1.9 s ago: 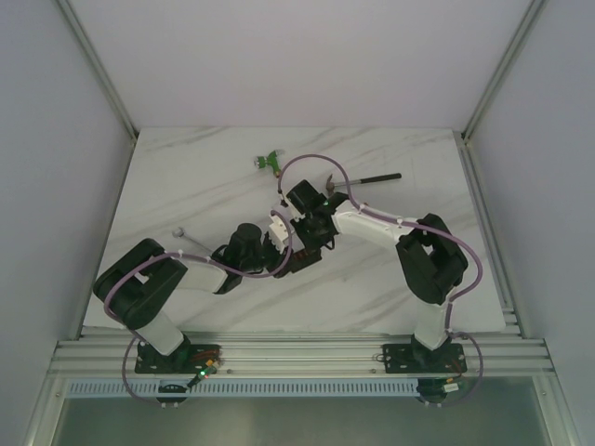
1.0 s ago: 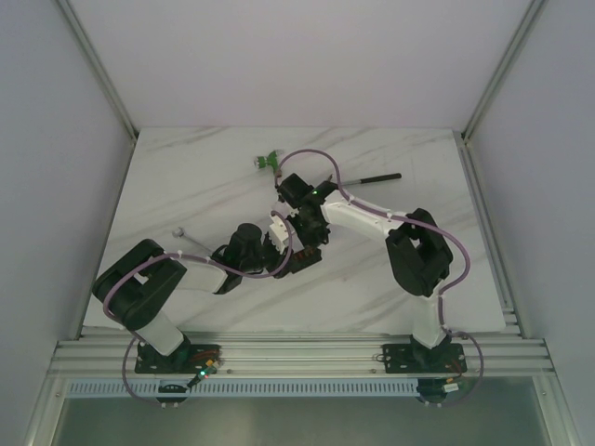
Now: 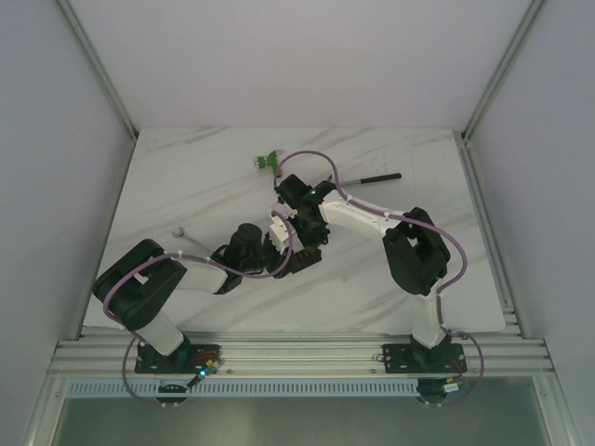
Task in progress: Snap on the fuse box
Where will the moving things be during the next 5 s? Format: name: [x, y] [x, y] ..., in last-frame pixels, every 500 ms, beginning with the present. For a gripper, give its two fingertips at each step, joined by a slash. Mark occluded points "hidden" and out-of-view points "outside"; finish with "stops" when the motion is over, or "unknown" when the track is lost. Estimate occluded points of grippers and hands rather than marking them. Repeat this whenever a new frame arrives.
robot's left gripper: [292, 255]/[299, 264] [292, 255]/[299, 264] [292, 255]/[299, 264] [289, 255]/[298, 266] [281, 245]/[297, 263] [270, 234]/[293, 244] [265, 230]/[290, 238] stops
robot's right gripper: [311, 252]/[312, 252] [311, 254]/[312, 253] [311, 255]/[312, 254] [309, 254]/[318, 249] [350, 212]/[368, 207] [357, 207]/[373, 203] [355, 206]/[366, 203] [359, 214]/[370, 211] [356, 210]/[368, 208] stops

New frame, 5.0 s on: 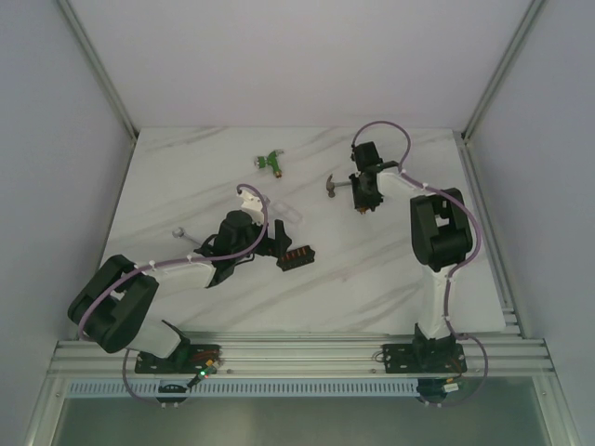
small orange fuse: [363, 211] [358, 217] hidden hidden [324, 212] [323, 209] [322, 209] [317, 220] [314, 230] [316, 233] [317, 234]
robot's left gripper: [266, 233]/[290, 240] [272, 230]/[295, 236] [296, 218]/[314, 225] [317, 215]/[327, 220] [322, 213]/[327, 215] [324, 210]/[325, 210] [324, 210]/[324, 210] [314, 215]/[314, 215] [313, 232]/[313, 232] [317, 236]/[317, 236] [318, 236]/[318, 236]
robot's right gripper: [360, 209]/[366, 208] [354, 214]/[359, 214] [332, 206]/[338, 206] [326, 204]/[331, 205] [323, 205]/[328, 206] [322, 205]/[327, 206] [321, 205]/[328, 206] [328, 197]/[338, 192] [322, 227]/[326, 215] [320, 237]/[320, 228] [318, 237]/[318, 233]

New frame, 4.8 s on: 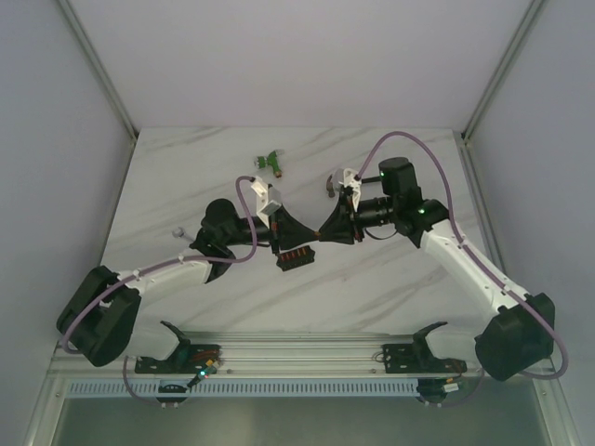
small orange fuse: [317, 234] [317, 234] [314, 230] hidden hidden [311, 248] stops
robot's left gripper: [318, 235]/[318, 235] [319, 237]/[319, 237] [299, 227]/[309, 245] [276, 239]/[294, 257] [284, 247]/[297, 263] [288, 252]/[296, 263] stops
robot's right gripper: [318, 237]/[318, 231] [318, 237]/[318, 235] [315, 232]/[316, 230] [322, 227]/[324, 227] [321, 242]/[322, 241] [312, 243]/[314, 242] [311, 245]/[312, 244] [310, 246]/[311, 245] [309, 244]/[311, 243] [310, 248]/[311, 247] [310, 250]/[311, 249]

